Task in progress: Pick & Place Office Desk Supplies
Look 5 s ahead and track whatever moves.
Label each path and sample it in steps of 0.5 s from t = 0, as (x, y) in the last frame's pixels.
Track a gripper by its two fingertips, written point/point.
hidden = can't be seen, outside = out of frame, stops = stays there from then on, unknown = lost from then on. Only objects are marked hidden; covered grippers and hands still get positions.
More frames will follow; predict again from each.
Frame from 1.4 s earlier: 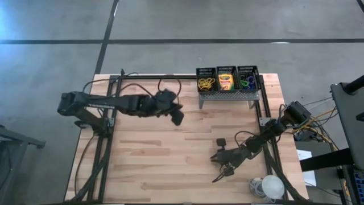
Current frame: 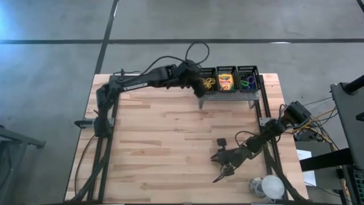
robot's left gripper: (199, 77)/(203, 81) (194, 113)/(196, 117) (187, 121)/(189, 126) (186, 120)/(188, 125) (186, 120)/(188, 124) (186, 120)/(188, 125) (186, 120)/(188, 125) (186, 120)/(188, 125) (181, 118)/(183, 122) (158, 124)/(157, 130) (145, 129)/(144, 134)
robot's right gripper: (212, 160)/(211, 159) (214, 161)/(214, 159) (225, 145)/(225, 143) (238, 131)/(238, 130) (233, 122)/(233, 122) (230, 121)/(230, 121) stops

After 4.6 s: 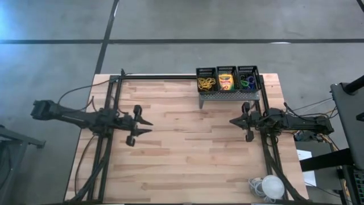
robot's left gripper: (154, 125)/(153, 130) (145, 129)/(143, 134) (143, 124)/(143, 130) (143, 126)/(143, 126) stops

